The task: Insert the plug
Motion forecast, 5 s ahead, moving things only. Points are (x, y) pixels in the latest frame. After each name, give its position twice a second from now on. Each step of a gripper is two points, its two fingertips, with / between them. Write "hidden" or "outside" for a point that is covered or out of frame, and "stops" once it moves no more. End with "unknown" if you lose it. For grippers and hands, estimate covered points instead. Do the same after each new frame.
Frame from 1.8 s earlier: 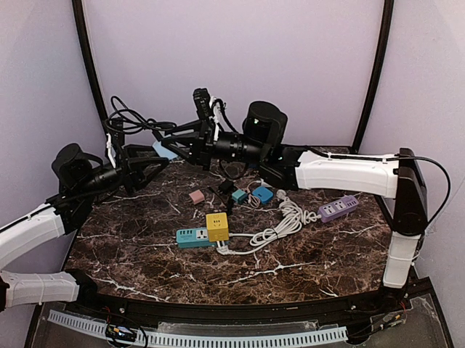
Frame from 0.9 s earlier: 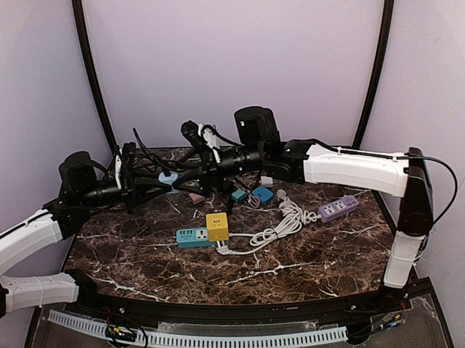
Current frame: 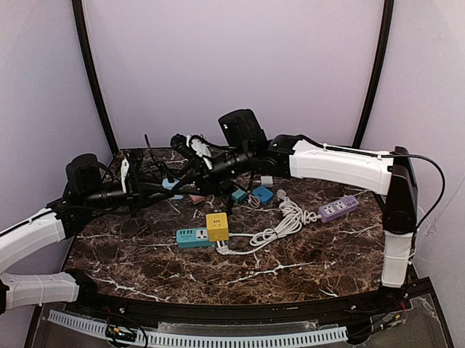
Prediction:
light blue charger with black cable: (173, 189) (177, 191) (211, 212) (215, 210) (218, 210) (218, 213) (217, 214) stops
robot's left gripper: (169, 185)/(170, 188) (168, 181)/(173, 199) (172, 203)/(177, 221) (193, 216)/(198, 234) (198, 212)/(204, 232) (203, 213)/(209, 232) (204, 213)/(210, 231) (208, 211)/(211, 222) (210, 213)/(211, 217) (209, 213)/(212, 227) (195, 202)/(200, 223)
robot's right gripper: (174, 190)/(175, 183) (178, 192)/(179, 185) (213, 213)/(212, 207) (222, 208)/(221, 201) (220, 213)/(219, 206) (219, 215)/(218, 208) (219, 216)/(218, 209) (220, 218)/(219, 212) (221, 219)/(219, 213) (223, 225)/(221, 210) (228, 208)/(229, 183)

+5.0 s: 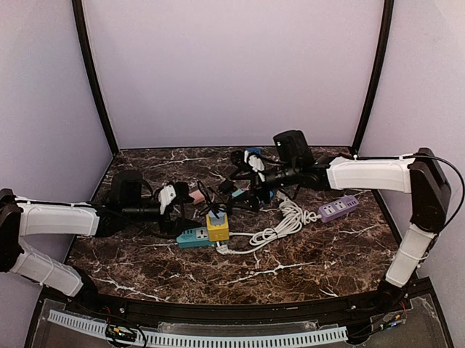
pink charger: (197, 196) (197, 196) (197, 196) (198, 196) (186, 148) (169, 133) (156, 136) (156, 140) (179, 176) (185, 194) (184, 195)
robot's left gripper: (193, 199)/(198, 220) (179, 180)/(190, 194) (190, 190)/(197, 201) (194, 196)/(196, 201) (179, 144)/(183, 152) (157, 124)/(164, 134) (149, 132)/(156, 143) (152, 137)/(158, 147) (164, 166)/(170, 190) (175, 191)/(177, 205) (178, 193)/(179, 198)
robot's right gripper: (229, 204)/(231, 179) (252, 169)/(267, 154) (255, 177)/(271, 164) (253, 176)/(268, 163) (255, 148)/(270, 140) (188, 133)/(203, 121) (159, 151)/(170, 140) (159, 145)/(163, 141) (180, 179)/(182, 171) (192, 204)/(191, 195) (188, 202)/(187, 192)

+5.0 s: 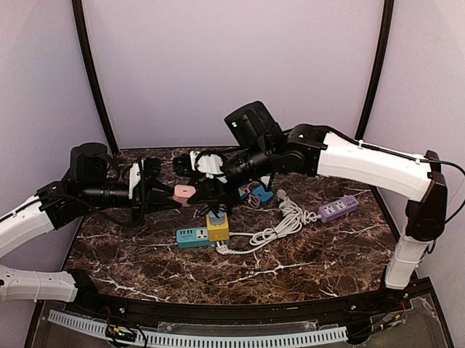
pink charger: (184, 195) (180, 176) (178, 172) (177, 173) (177, 181) (173, 186) (181, 220) (195, 224) (200, 226) (200, 227) (203, 229)
robot's left gripper: (178, 193)/(179, 198) (176, 176)/(177, 180) (175, 175)/(176, 178) (174, 171)/(176, 183) (172, 173)/(173, 183) (173, 178)/(173, 182) (176, 218)/(177, 221) (192, 222)/(193, 225) (199, 221)/(199, 224) (197, 225)/(198, 228) (200, 226)/(201, 229)
robot's right gripper: (188, 202)/(187, 192) (190, 201)/(191, 174) (185, 182)/(186, 167) (183, 180)/(183, 173) (185, 188)/(185, 181) (184, 194)/(184, 176) (213, 185)/(217, 159) (229, 190)/(233, 169) (236, 185)/(240, 166) (235, 189)/(238, 171) (234, 189)/(237, 172)

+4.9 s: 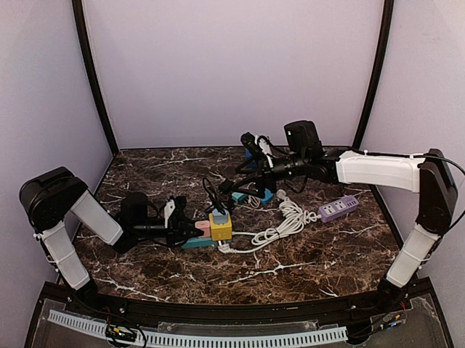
light blue charger with black cable: (220, 216) (223, 216) (236, 213) stops
pink charger: (203, 228) (205, 231) (217, 228) stops
yellow cube socket: (221, 226) (223, 226) (236, 224) stops
teal power strip: (205, 237) (207, 237) (219, 233) stops
bundled white power cords: (281, 226) (283, 227) (289, 226) stops
robot's left gripper: (200, 226)/(201, 229) (201, 228)/(202, 231) (214, 227)/(214, 230) (214, 222)/(217, 232) (208, 208)/(214, 229) (180, 194)/(198, 208) (169, 203)/(187, 216) (172, 205)/(190, 218) (176, 201)/(192, 216) stops
robot's right gripper: (234, 189)/(237, 172) (234, 190)/(237, 173) (237, 192)/(241, 175) (241, 192)/(245, 175) (252, 169)/(265, 157) (262, 164)/(280, 159) (260, 175)/(267, 165) (264, 184)/(267, 178) stops

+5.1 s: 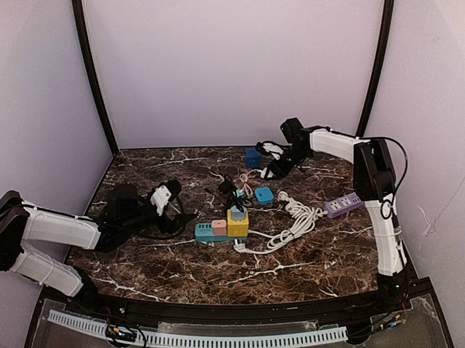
white charger with pale cable: (267, 173) (241, 107) hidden hidden (158, 195) (157, 188) (150, 179) (151, 180) (153, 183) (162, 189) (168, 202)
robot's left gripper: (179, 193)/(193, 213) (165, 153)/(181, 178) (144, 158)/(152, 179) (156, 187)/(160, 200) (161, 198)/(161, 200) (158, 194)/(158, 197) (150, 178)/(150, 182) (149, 177)/(150, 182) (148, 176)/(148, 180) (150, 176)/(157, 201) (159, 189)/(162, 205)
robot's right gripper: (266, 178)/(271, 173) (233, 121)/(239, 108) (192, 179)/(193, 162) (173, 207)/(169, 190) (164, 204)/(160, 187) (169, 211)/(171, 167) (167, 178)/(176, 151) (156, 183)/(159, 171) (153, 182)/(153, 172) (173, 192)/(175, 182) (172, 210)/(174, 199)

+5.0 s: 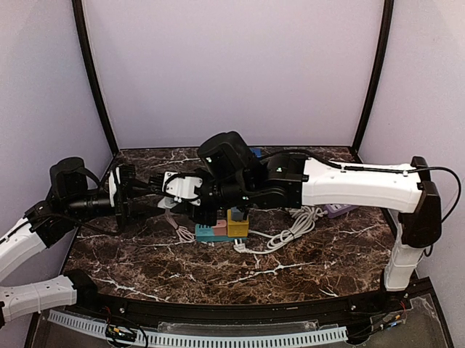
white charger with pale cable: (168, 202) (164, 201) (164, 190) (156, 167) (153, 166) (160, 181) (169, 205) (171, 211) (171, 201) (140, 174) (135, 177)
robot's left gripper: (159, 189)/(162, 205) (161, 200)/(162, 204) (159, 181)/(160, 184) (154, 167)/(154, 170) (151, 166)/(151, 169) (151, 169)/(156, 197) (159, 193)/(162, 214) (162, 206)/(163, 210) (161, 196)/(162, 199) (132, 176)/(134, 177) (127, 179)/(129, 180)
robot's right gripper: (172, 210)/(174, 199) (168, 209)/(169, 198) (171, 213)/(181, 175) (163, 181)/(169, 164) (159, 180)/(161, 173) (173, 190)/(175, 183) (180, 212)/(182, 203) (181, 217)/(181, 208) (193, 198)/(207, 158) (252, 218)/(259, 192) (245, 232)/(245, 211)

